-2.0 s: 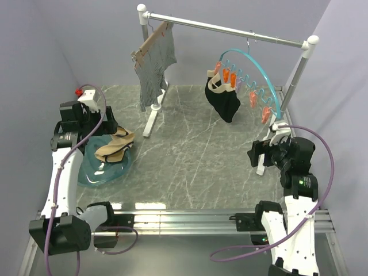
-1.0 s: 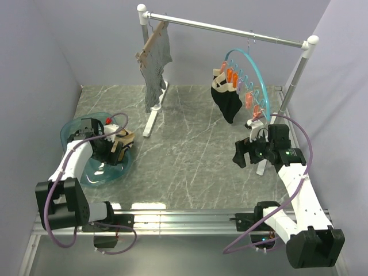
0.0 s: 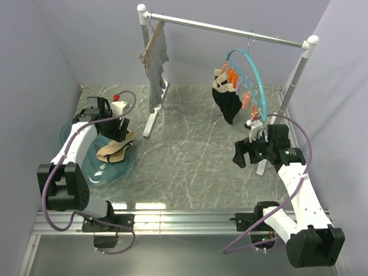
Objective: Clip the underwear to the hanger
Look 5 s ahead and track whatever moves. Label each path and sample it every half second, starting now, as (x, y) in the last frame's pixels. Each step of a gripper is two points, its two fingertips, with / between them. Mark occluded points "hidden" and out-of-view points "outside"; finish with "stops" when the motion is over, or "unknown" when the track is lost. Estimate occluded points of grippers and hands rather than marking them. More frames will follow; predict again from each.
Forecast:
tan underwear with navy trim: (116, 146) (117, 146) (120, 143) (140, 132) (166, 140) (179, 161) (180, 180) (182, 183) (185, 186) (191, 189) (193, 190)
robot's left gripper: (113, 133)/(125, 139) (123, 131)/(133, 136) (128, 120)/(128, 120) (137, 109)/(137, 109) (157, 115)/(157, 115) (175, 143)/(175, 143) (182, 159)/(182, 159) (193, 166)/(193, 166) (205, 169)/(205, 172) (192, 150)/(196, 158) (195, 166)/(200, 174)
robot's right gripper: (233, 160)/(249, 152) (233, 160)/(249, 152) (233, 160)/(249, 152) (232, 160)/(247, 151) (228, 163)/(240, 153) (224, 167)/(232, 154) (217, 182)/(221, 164) (205, 180)/(208, 161) (205, 174)/(205, 174) (218, 188)/(218, 188) (222, 195)/(222, 195)

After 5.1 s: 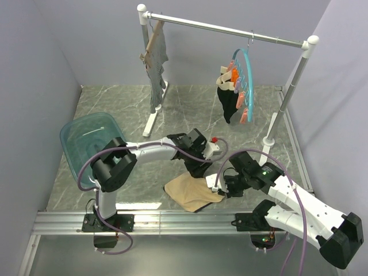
tan underwear with navy trim: (193, 190) (191, 175) (193, 146) (192, 167) (191, 174) (191, 174) (191, 174) (192, 174) (197, 167) (186, 146) (184, 158)
blue arched clip hanger: (242, 83) (243, 83) (243, 81) (238, 82) (242, 80) (242, 83) (241, 81) (239, 82) (237, 82) (236, 82) (233, 81)
black underwear with cream waistband: (228, 94) (230, 97) (226, 97) (216, 97) (220, 92) (216, 100) (220, 94) (219, 98) (222, 93) stops
robot's left gripper: (197, 169)/(201, 178) (189, 152)/(189, 152) (175, 118)/(175, 118) (169, 167)/(168, 180) (179, 163)/(179, 171) (186, 173)/(182, 179) (187, 174)/(183, 178) (184, 177)/(184, 177) (170, 156)/(170, 156) (159, 120)/(159, 120) (164, 172)/(164, 172)
robot's right gripper: (222, 194)/(222, 194) (223, 189)/(223, 189) (223, 140)/(223, 140) (215, 183)/(215, 183) (214, 185)/(214, 185) (214, 186)/(214, 186) (217, 187)/(217, 187) (218, 187)/(218, 187) (221, 186)/(221, 186) (224, 139)/(224, 139) (221, 168)/(220, 163)

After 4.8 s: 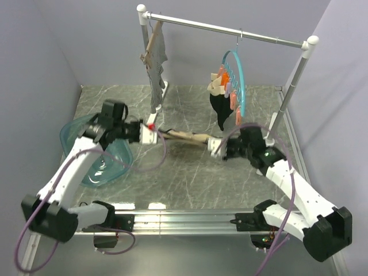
tan underwear with navy trim: (185, 137) (183, 181) (182, 185) (184, 182) (179, 167) (184, 175) (187, 181) (192, 174) (189, 169) stops
black underwear with cream waistband: (221, 99) (220, 88) (220, 96) (220, 92) stops
robot's left gripper: (154, 134)/(154, 134) (185, 195)/(170, 209) (201, 170)/(188, 187) (200, 170)/(188, 185) (182, 144)/(189, 158) (185, 160)/(201, 166) (194, 149)/(198, 167) (204, 166)/(202, 182) (190, 155)/(201, 165) (193, 110)/(203, 121) (207, 95)/(214, 105)
robot's right gripper: (221, 145)/(221, 145) (227, 169)/(225, 158) (233, 168)/(234, 157) (236, 170)/(238, 159) (238, 170)/(241, 159) (238, 171)/(241, 160) (234, 172)/(238, 161) (230, 167)/(238, 157) (236, 145)/(249, 140) (239, 137)/(251, 134) (244, 119)/(252, 118)

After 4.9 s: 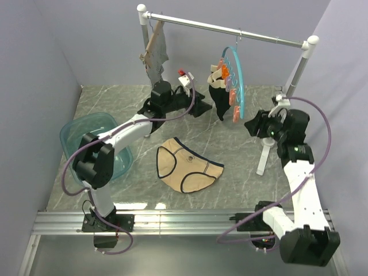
black underwear with cream waistband: (219, 91) (221, 95) (221, 95) (221, 95) (221, 99) (223, 105) (223, 109) (221, 106) (219, 102) (221, 102) (224, 103)
robot's left gripper: (204, 97)/(212, 107) (216, 87)/(222, 97) (225, 84)/(230, 93) (229, 85)/(231, 89) (229, 88)/(230, 91) (229, 92)/(229, 96) (228, 93)/(228, 97) (229, 94)/(229, 100) (218, 97)/(220, 109) (187, 110)/(193, 120) (166, 139)/(176, 145)
robot's right gripper: (245, 123)/(253, 123) (239, 104)/(246, 100) (233, 96)/(241, 91) (230, 92)/(238, 87) (226, 90)/(235, 83) (224, 91)/(233, 84) (223, 89)/(229, 84) (225, 86)/(225, 86) stops

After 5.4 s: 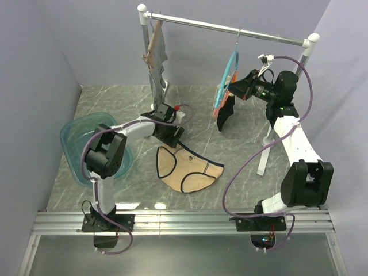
tan underwear with navy trim: (187, 167) (189, 167) (190, 167) (193, 166) (213, 143) (223, 131) (217, 127) (215, 127) (215, 123) stops
blue arched clip hanger: (227, 81) (228, 82) (230, 83) (231, 83) (232, 85) (238, 86) (239, 86) (239, 86) stops
robot's left gripper: (165, 140)/(175, 147) (169, 140)/(180, 147) (173, 141)/(178, 144) (191, 144)/(191, 144) (211, 120)/(211, 120) (220, 111)/(220, 111) (216, 107)/(216, 107) (217, 108)/(217, 108) (218, 103)/(218, 103) (219, 99)/(219, 99) (220, 99)/(220, 99)
robot's right gripper: (226, 86)/(226, 86) (226, 86)/(226, 86) (227, 87)/(227, 87) (227, 88)/(227, 88) (228, 89)/(228, 89) (231, 88)/(231, 88) (234, 87)/(234, 87) (231, 88)/(231, 88) stops

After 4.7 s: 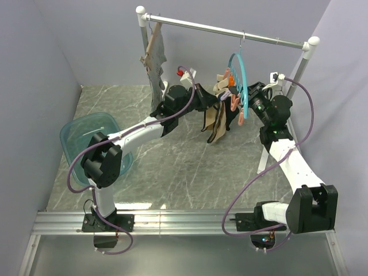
tan underwear with navy trim: (215, 121) (217, 121) (219, 122) (220, 122) (223, 123) (223, 123) (221, 119) (218, 111) (218, 114) (221, 112) (222, 114)
blue arched clip hanger: (237, 86) (236, 86) (235, 86) (235, 86) (230, 83) (226, 81) (226, 82) (228, 82) (230, 83) stops
black underwear with cream waistband: (227, 102) (227, 102) (228, 102) (229, 102) (229, 100) (229, 98) (229, 94) (228, 89) (226, 92) stops
robot's left gripper: (219, 99)/(219, 99) (222, 100)/(222, 100) (224, 101)/(224, 101) (225, 101)/(225, 101) (228, 104)/(228, 104) (228, 102)/(229, 102) (221, 107)/(226, 107) (210, 109)/(218, 111) (203, 124)/(210, 133) (215, 113)/(220, 125) (222, 113)/(226, 123)
robot's right gripper: (231, 87)/(231, 87) (229, 87)/(229, 87) (230, 86)/(230, 86) (230, 86)/(230, 86) (227, 87)/(233, 89) (223, 92)/(232, 94) (227, 93)/(236, 94) (229, 99)/(238, 97) (227, 114)/(235, 109) (226, 117)/(232, 111) (226, 118)/(230, 112)

